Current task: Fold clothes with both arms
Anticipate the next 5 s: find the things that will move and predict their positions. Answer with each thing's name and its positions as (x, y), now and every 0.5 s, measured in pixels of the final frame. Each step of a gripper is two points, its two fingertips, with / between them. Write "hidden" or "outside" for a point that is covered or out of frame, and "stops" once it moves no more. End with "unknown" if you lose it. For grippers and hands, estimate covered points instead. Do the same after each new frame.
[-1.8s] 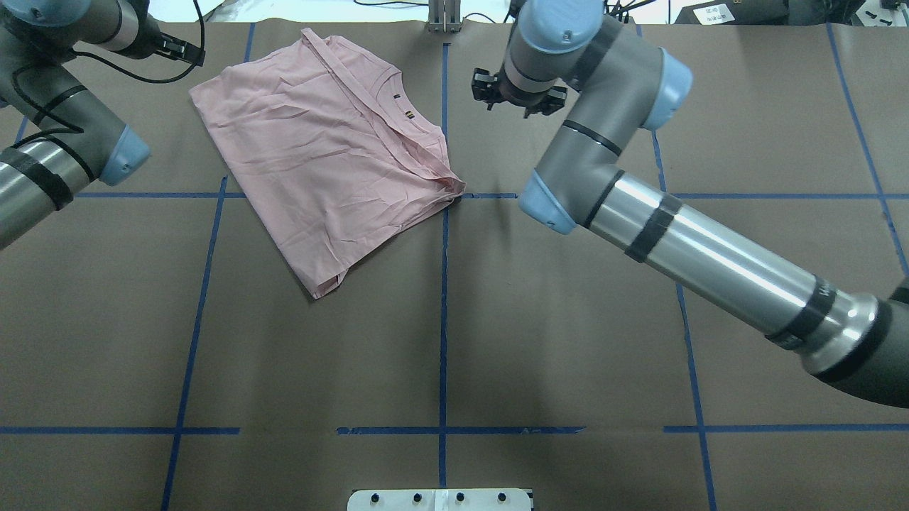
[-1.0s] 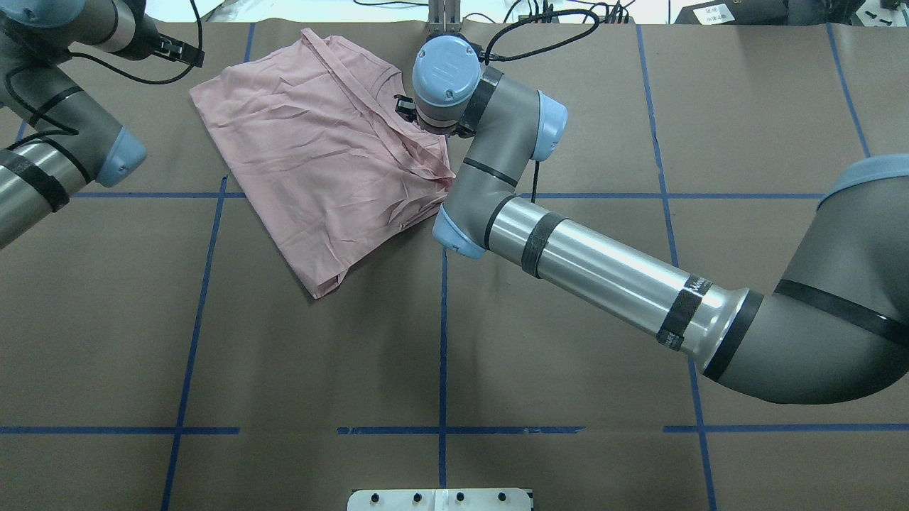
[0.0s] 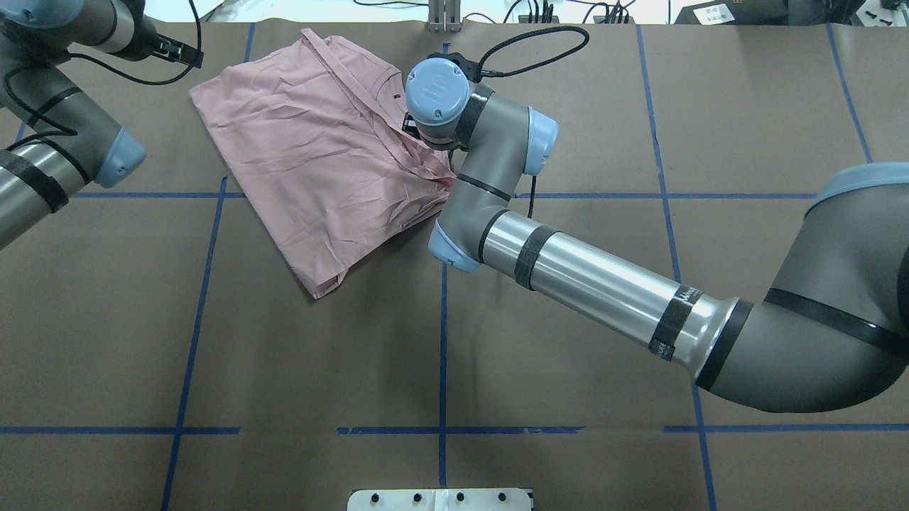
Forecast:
pink shirt: (321, 155) (321, 155) (321, 155) (321, 155) (377, 176) (436, 206) (441, 214) stops
robot's left gripper: (149, 46)/(198, 62) (149, 46)/(198, 62) (149, 46)/(198, 62) (151, 45)/(200, 61) (155, 44)/(203, 61) (164, 46)/(213, 61) (167, 47)/(216, 61) (170, 44)/(219, 58) (177, 46)/(225, 60) stops
robot's right gripper: (436, 142)/(452, 146) (434, 147)/(451, 151) (446, 151)/(447, 151) (444, 148)/(444, 148) (499, 183)/(499, 183) (549, 239)/(549, 239) (542, 272)/(542, 272) (539, 273)/(552, 274) (501, 248)/(555, 247) (475, 265)/(520, 256) (503, 283)/(529, 271)

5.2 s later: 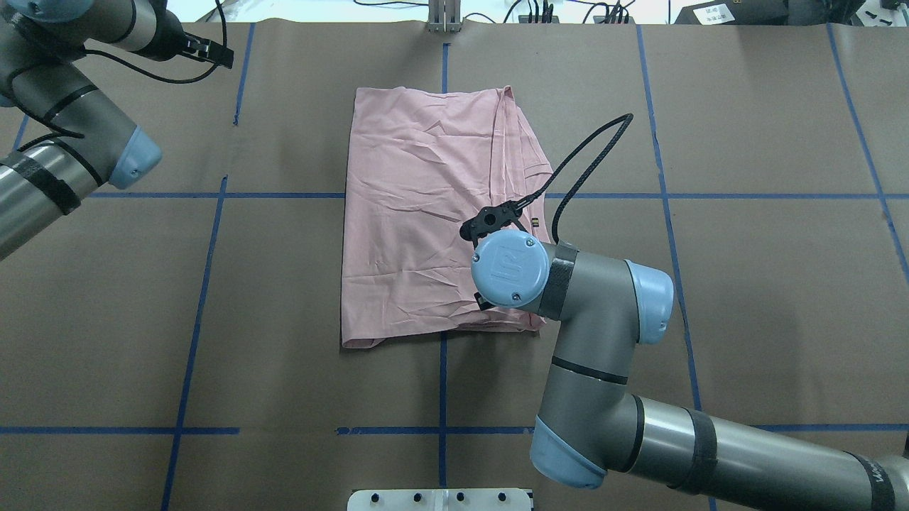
robot's left gripper: (184, 49)/(231, 62) (184, 49)/(231, 63) (185, 50)/(232, 64) (187, 52)/(234, 66) (189, 53)/(235, 67) (191, 53)/(238, 67) (201, 61)/(248, 74) (207, 64)/(253, 76) (213, 66)/(259, 78) (226, 82)/(272, 89) (278, 191)/(323, 187)
robot's right gripper: (511, 292)/(535, 280) (512, 313)/(533, 302) (517, 315)/(529, 309) (519, 306)/(532, 298) (516, 308)/(530, 300) (518, 309)/(530, 302) (526, 304)/(526, 304) (544, 304)/(544, 304) (545, 331)/(551, 328) (526, 292)/(570, 281) (514, 264)/(569, 272)

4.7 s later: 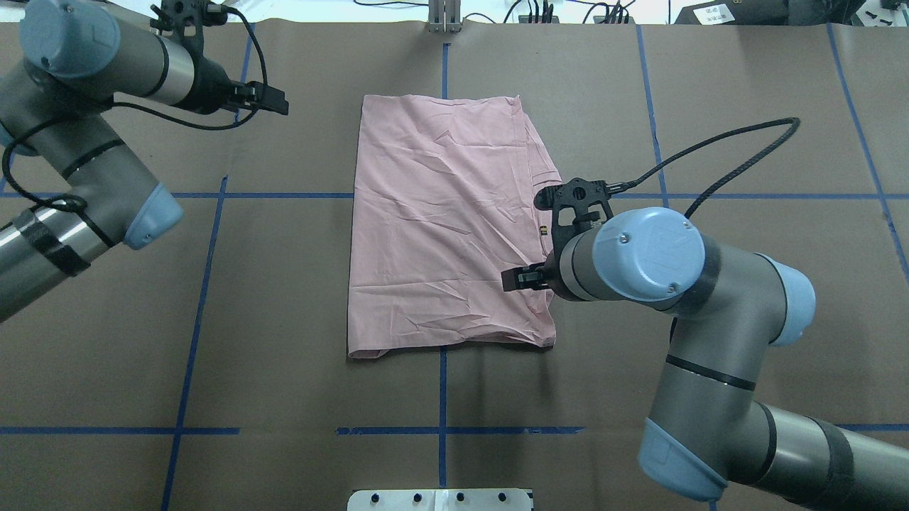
robot's left gripper: (244, 111)/(290, 114) (297, 240)/(341, 234) (339, 305)/(377, 298) (341, 319)/(378, 313) (347, 335)/(382, 330) (359, 339)/(377, 336) (368, 337)/(369, 337) stops
robot's right gripper: (517, 281)/(574, 274) (515, 256)/(569, 269) (517, 251)/(570, 265) (517, 252)/(570, 265) (518, 252)/(571, 265) (519, 252)/(572, 265) (510, 271)/(558, 290) (505, 315)/(547, 336) (503, 324)/(540, 343) (506, 328)/(534, 343) (513, 328)/(515, 329)

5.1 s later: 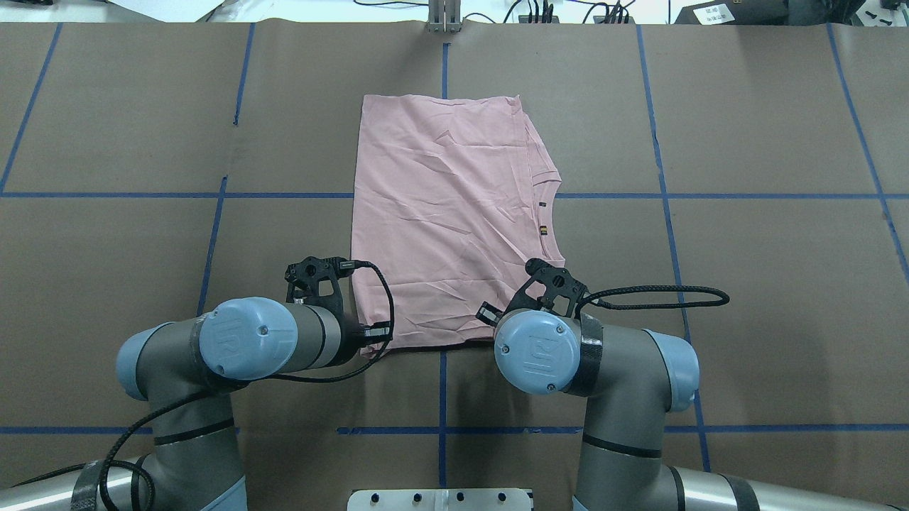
pink shirt: (452, 224) (452, 235) (444, 289) (442, 259) (440, 251) stops
robot's left gripper: (375, 334)/(376, 334) (367, 344)/(368, 344) (340, 343)/(341, 342) (344, 229)/(345, 228) (345, 185)/(346, 185) (341, 187)/(341, 187) (306, 165)/(326, 167) (245, 135)/(295, 146) (246, 134)/(296, 144) (255, 145)/(306, 152) (329, 209)/(378, 211)
robot's right gripper: (512, 327)/(514, 328) (520, 329)/(522, 330) (533, 337)/(535, 339) (494, 235)/(495, 236) (483, 192)/(484, 193) (487, 192)/(489, 193) (471, 188)/(500, 199) (423, 235)/(475, 240) (462, 210)/(511, 207) (490, 146)/(540, 144) (487, 127)/(538, 126)

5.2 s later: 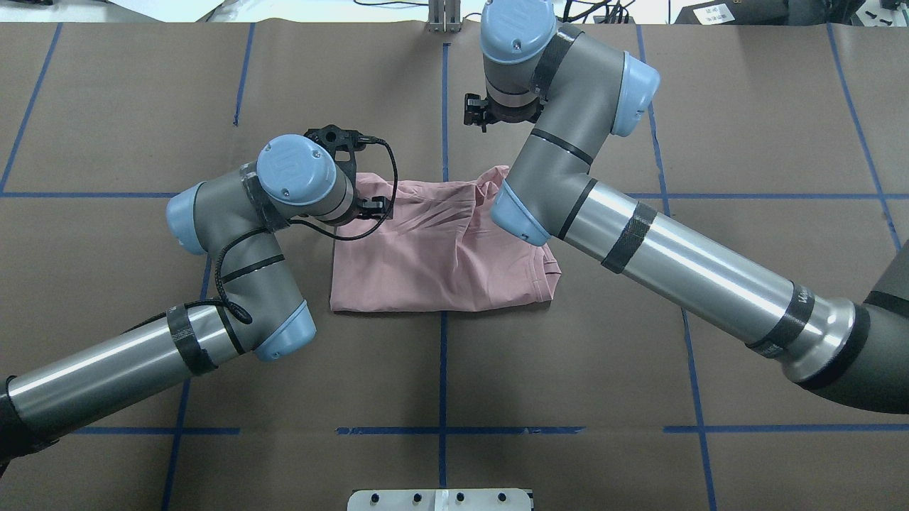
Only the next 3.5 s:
robot's left gripper: (330, 212)/(378, 214) (296, 159)/(344, 162) (238, 109)/(289, 120) (30, 73)/(89, 105) outside outside outside outside
robot's right gripper: (486, 128)/(538, 127) (489, 130)/(541, 130) (557, 130)/(611, 126) (776, 126)/(833, 106) outside outside stops

